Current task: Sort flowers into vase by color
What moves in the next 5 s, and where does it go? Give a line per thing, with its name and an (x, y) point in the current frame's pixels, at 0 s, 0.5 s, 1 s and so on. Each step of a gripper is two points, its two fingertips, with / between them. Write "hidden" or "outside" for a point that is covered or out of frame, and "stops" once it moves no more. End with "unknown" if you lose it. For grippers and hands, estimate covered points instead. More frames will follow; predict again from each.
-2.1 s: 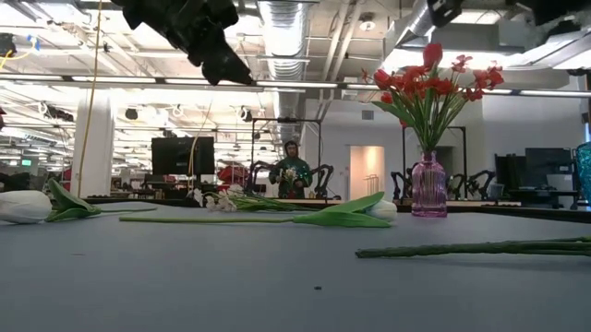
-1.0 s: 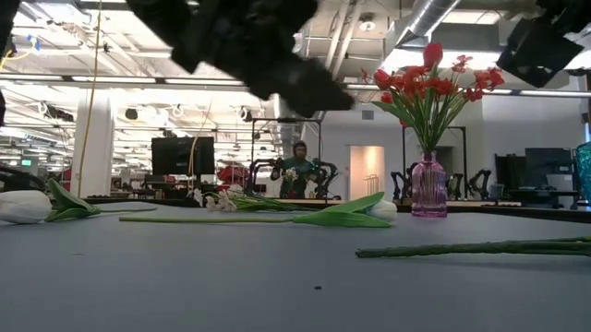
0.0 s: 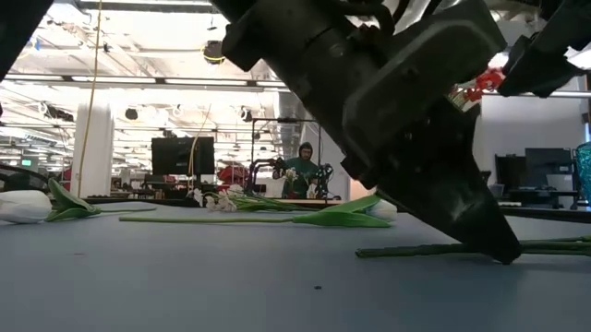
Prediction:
white flower bunch: (494, 248) (491, 215) (499, 81) hidden hidden hidden hidden hidden hidden (551, 51) (566, 32)
robot's left gripper: (481, 256)/(501, 267) (437, 263)/(438, 263) (381, 50)/(381, 50) outside outside outside outside outside outside outside outside
robot's right gripper: (541, 47)/(505, 90) (561, 21)/(517, 74) outside outside outside outside outside outside outside outside (568, 11)/(565, 14)

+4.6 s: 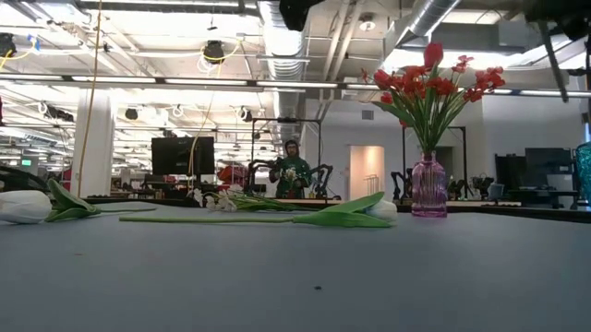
white flower bunch: (551, 51) (570, 28) (563, 20) (549, 26) (536, 35) (549, 33) (547, 39) stops
white tulip: (319, 216) (319, 216) (319, 216) (319, 216) (319, 216) (319, 216) (319, 216) (319, 216) (319, 216) (328, 134) (237, 61)
robot's left gripper: outside outside outside outside outside (340, 47)/(338, 28) (283, 139)/(279, 134) (268, 188)/(266, 186) (269, 231)/(269, 233) (286, 152)/(286, 152) outside
robot's right gripper: (533, 2)/(531, 4) (573, 6)/(570, 9) (573, 42)/(571, 44) outside outside outside outside outside outside outside outside

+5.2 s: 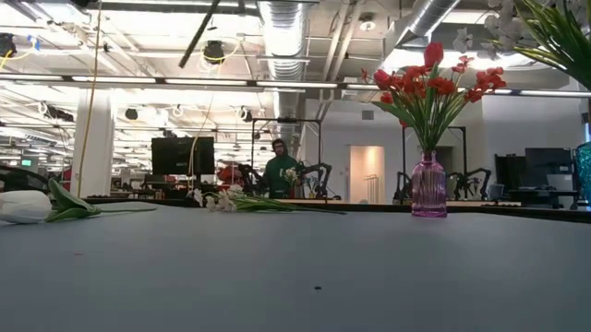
white tulip: (201, 31) (265, 25) (329, 18) hidden hidden hidden hidden hidden hidden (584, 46) (580, 37)

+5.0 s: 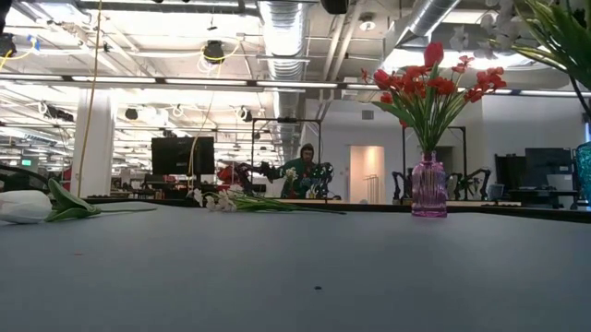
white tulip: (580, 37) (573, 26) stops
white flower bunch: (248, 202) (248, 202) (248, 202) (248, 202) (248, 202) (248, 202) (248, 202) (248, 202) (234, 179) (218, 115) (206, 68)
robot's left gripper: outside outside (326, 65)/(323, 60) (183, 149)/(184, 149) (145, 181)/(148, 182) (179, 179)/(183, 179) (272, 172)/(273, 174) (283, 208)/(279, 214) (262, 210)/(262, 210) (254, 95)/(254, 94) (308, 49)/(308, 49)

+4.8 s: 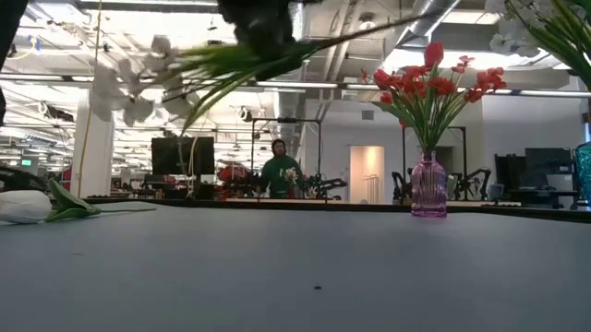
white flower bunch: (212, 72) (196, 63) (180, 53) (171, 48) hidden hidden hidden hidden hidden hidden hidden
robot's left gripper: (269, 66)/(268, 66) (298, 52)/(298, 52) (301, 41)/(301, 41) (303, 44)/(303, 44) (300, 46)/(303, 24) outside outside outside outside outside outside
robot's right gripper: outside outside (425, 38)/(408, 29) (425, 58)/(412, 51) (434, 53)/(431, 53) outside outside outside outside outside outside

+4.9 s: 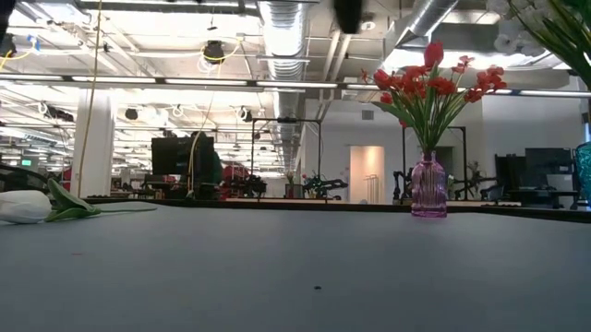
white flower bunch: hidden hidden hidden hidden hidden hidden hidden hidden (567, 22) (558, 28) (556, 28)
robot's left gripper: outside outside outside outside outside (470, 2)/outside (467, 11)/outside (466, 14)/outside (469, 11)/outside (468, 12)/outside (452, 24)/(462, 12)

